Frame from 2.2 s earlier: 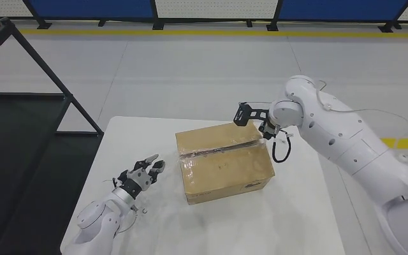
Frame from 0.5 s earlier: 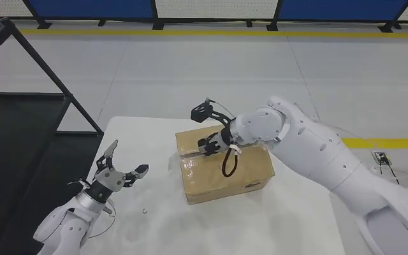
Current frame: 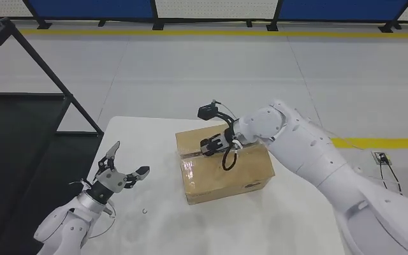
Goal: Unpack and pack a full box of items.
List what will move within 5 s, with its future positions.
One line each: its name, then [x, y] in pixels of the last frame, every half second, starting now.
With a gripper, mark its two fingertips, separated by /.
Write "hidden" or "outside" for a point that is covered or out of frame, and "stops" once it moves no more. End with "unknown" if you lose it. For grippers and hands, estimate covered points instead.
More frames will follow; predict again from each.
robot's left gripper: [150, 169]/[116, 141] [151, 170]/[117, 142] [149, 170]/[114, 142] [147, 171]/[112, 143] [148, 172]/[113, 144] [147, 172]/[111, 145] [144, 173]/[108, 146] [151, 171]/[118, 143] [155, 171]/[123, 141] [159, 169]/[130, 139] [164, 167]/[136, 137]
robot's right gripper: [201, 150]/[201, 150] [199, 152]/[200, 152] [194, 155]/[194, 155] [185, 150]/[185, 150] [181, 158]/[181, 158] [174, 159]/[174, 159] [181, 155]/[181, 155] [198, 150]/[198, 150] [212, 149]/[212, 148] [228, 146]/[228, 146] [239, 143]/[239, 143]

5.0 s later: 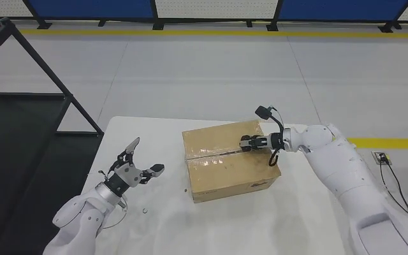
robot's left gripper: [164, 167]/[136, 137] [165, 167]/[137, 137] [165, 168]/[137, 137] [160, 167]/[131, 137] [175, 173]/[154, 142] [172, 160]/[172, 159] [181, 155]/[181, 155] [182, 156]/[182, 156] [186, 159]/[186, 159] [187, 163]/[187, 163] [185, 166]/[185, 166]
robot's right gripper: [239, 143]/[239, 143] [246, 148]/[246, 148] [252, 142]/[252, 142] [259, 140]/[259, 140] [246, 146]/[246, 146] [238, 154]/[238, 154] [215, 155]/[216, 155] [204, 154]/[204, 153] [201, 153]/[202, 153] stops

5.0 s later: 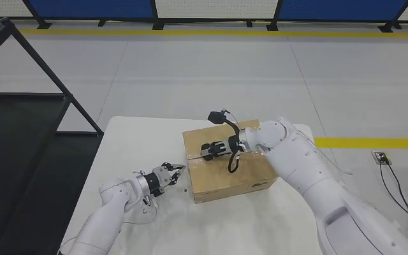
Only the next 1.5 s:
robot's left gripper: [185, 166]/[185, 166] [184, 165]/[184, 165] [170, 151]/[169, 151] [152, 152]/[124, 126]
robot's right gripper: [200, 153]/[200, 153] [202, 147]/[202, 147] [240, 126]/[241, 126] [294, 135]/[301, 129]

